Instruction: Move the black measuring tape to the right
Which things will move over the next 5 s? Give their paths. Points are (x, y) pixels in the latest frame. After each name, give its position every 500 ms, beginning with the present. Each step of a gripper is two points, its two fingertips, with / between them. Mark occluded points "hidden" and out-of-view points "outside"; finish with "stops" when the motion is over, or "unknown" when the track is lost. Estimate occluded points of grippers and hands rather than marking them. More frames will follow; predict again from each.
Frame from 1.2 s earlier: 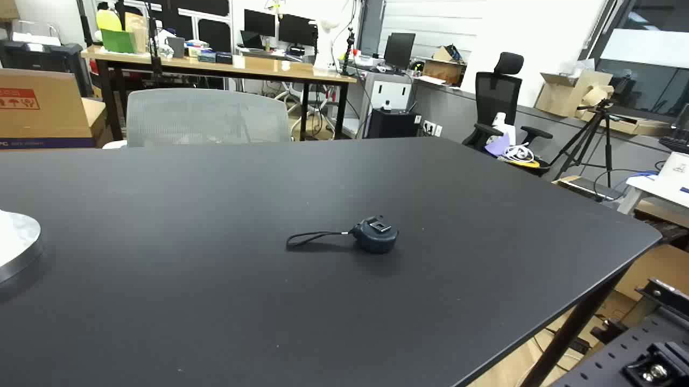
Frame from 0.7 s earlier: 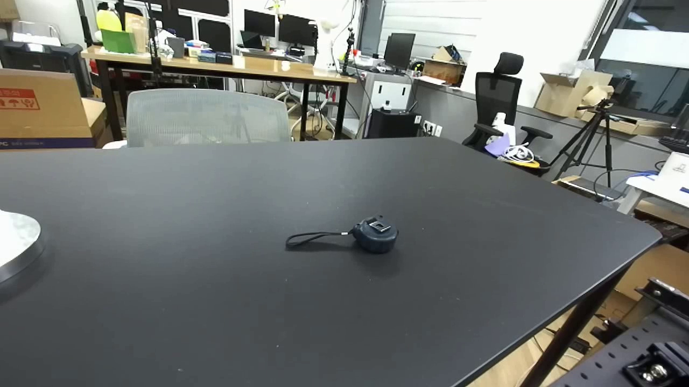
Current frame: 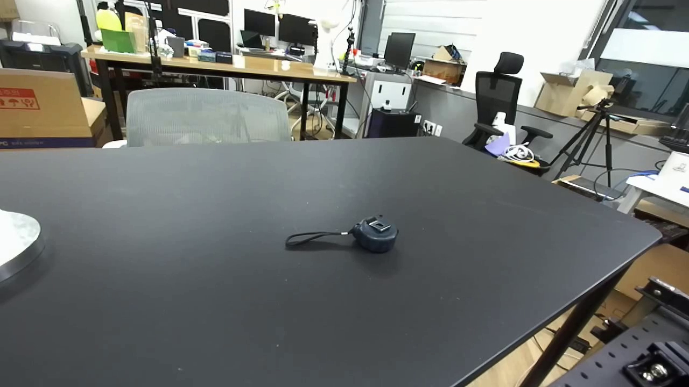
black measuring tape: (375, 235) (375, 235) (375, 235) (375, 235) (375, 235) (375, 235) (375, 235) (375, 235) (375, 235) (377, 232) (377, 221)
gripper: outside (447, 43)/(404, 49) (408, 100)/(368, 103) (410, 113)/(371, 119) (408, 155)/(370, 168) (415, 197)/(378, 213) (412, 211)/(374, 225) (405, 212)/(368, 228) (397, 219)/(361, 238) (390, 227)/(365, 241) (389, 214)/(365, 225)

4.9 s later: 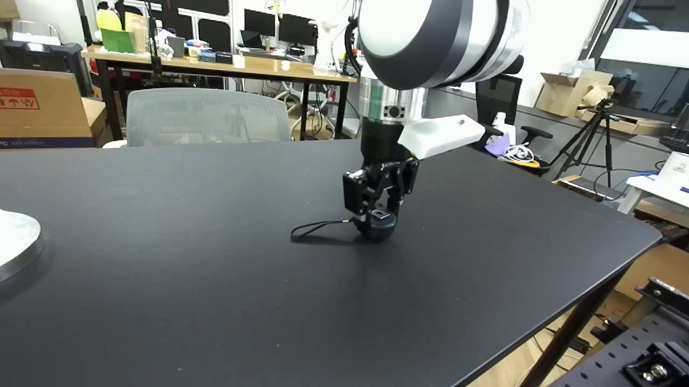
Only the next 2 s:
black measuring tape: (376, 224) (387, 206) (398, 189) (405, 201) (405, 201)
gripper: (389, 217)/(364, 229) (400, 194)/(374, 201) (412, 189)/(387, 194) (418, 202)/(393, 206) (422, 191)/(387, 196)

